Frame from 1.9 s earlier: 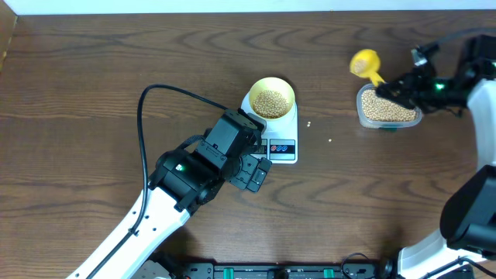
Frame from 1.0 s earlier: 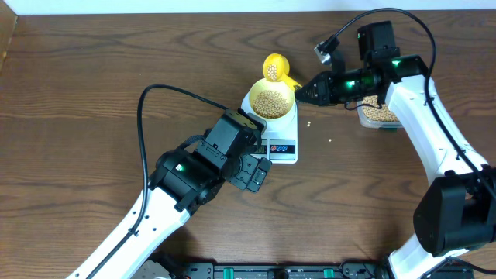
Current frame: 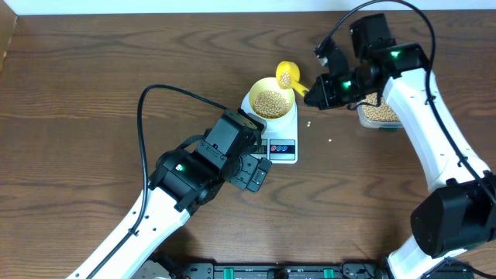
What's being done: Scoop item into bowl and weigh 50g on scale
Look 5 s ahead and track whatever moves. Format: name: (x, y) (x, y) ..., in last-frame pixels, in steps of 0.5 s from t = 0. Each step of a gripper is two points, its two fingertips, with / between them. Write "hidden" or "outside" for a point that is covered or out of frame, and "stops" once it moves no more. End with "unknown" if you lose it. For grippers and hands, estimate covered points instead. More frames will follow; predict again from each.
yellow scoop: (291, 78) (290, 81) (289, 84) (287, 86) (287, 88) (287, 88) (285, 87) stops
right gripper: (304, 100)/(306, 95) (302, 103)/(304, 98) (301, 105)/(304, 100) (300, 105)/(301, 101) (298, 105)/(300, 101) (298, 105)/(300, 101) (297, 105)/(299, 100) stops

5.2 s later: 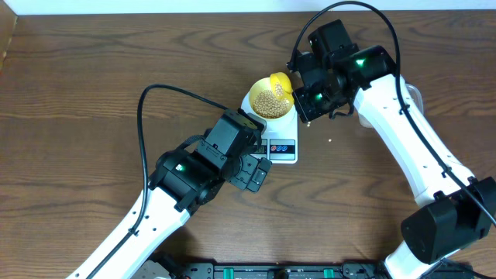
yellow scoop: (282, 86) (284, 87) (284, 85) (284, 83) (284, 84) (289, 82) (316, 74) (360, 78) (391, 90) (405, 95) (400, 102)
right gripper: (293, 104)/(295, 99) (295, 105)/(296, 100) (294, 102)/(296, 98) (294, 101)/(295, 96) (294, 101)/(296, 96) (300, 101)/(302, 96) (327, 97)/(330, 92) (372, 101)/(374, 96) (402, 111)/(405, 106) (413, 115)/(415, 110) (406, 118)/(407, 114)

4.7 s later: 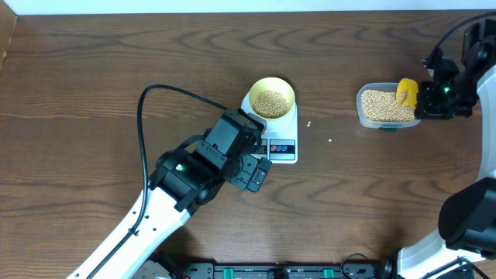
yellow scoop: (408, 94) (394, 103) (383, 100) (386, 107) (385, 109) stops
right gripper: (415, 113)/(416, 109) (399, 119)/(401, 115) (383, 116)/(385, 112) (382, 121)/(384, 115) (378, 119)/(379, 105) (374, 118)/(373, 96) (384, 117)/(384, 87) (403, 162)/(405, 125) (401, 161)/(439, 159) (391, 148)/(437, 159) (386, 145)/(429, 157)

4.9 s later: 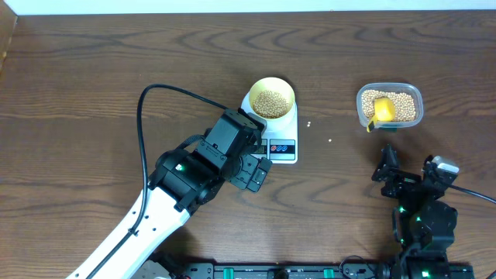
left gripper: (219, 132)/(262, 160) (219, 132)/(262, 160) (219, 132)/(262, 160) (219, 132)/(262, 160) (219, 132)/(262, 160) (219, 132)/(262, 160) (219, 132)/(262, 160) (168, 129)/(217, 143) (122, 128)/(177, 129) (120, 138)/(172, 134) (133, 149)/(179, 146)
right gripper: (387, 144)/(430, 156) (381, 150)/(424, 160) (377, 153)/(420, 163) stops

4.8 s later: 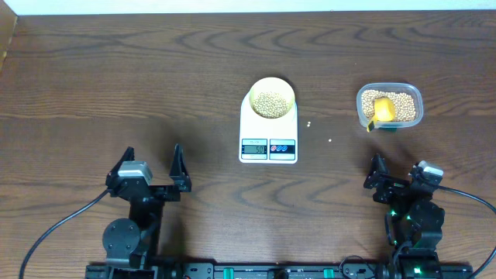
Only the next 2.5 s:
left gripper: (130, 147)/(177, 144) (137, 152)/(182, 149) (144, 156)/(187, 154) stops

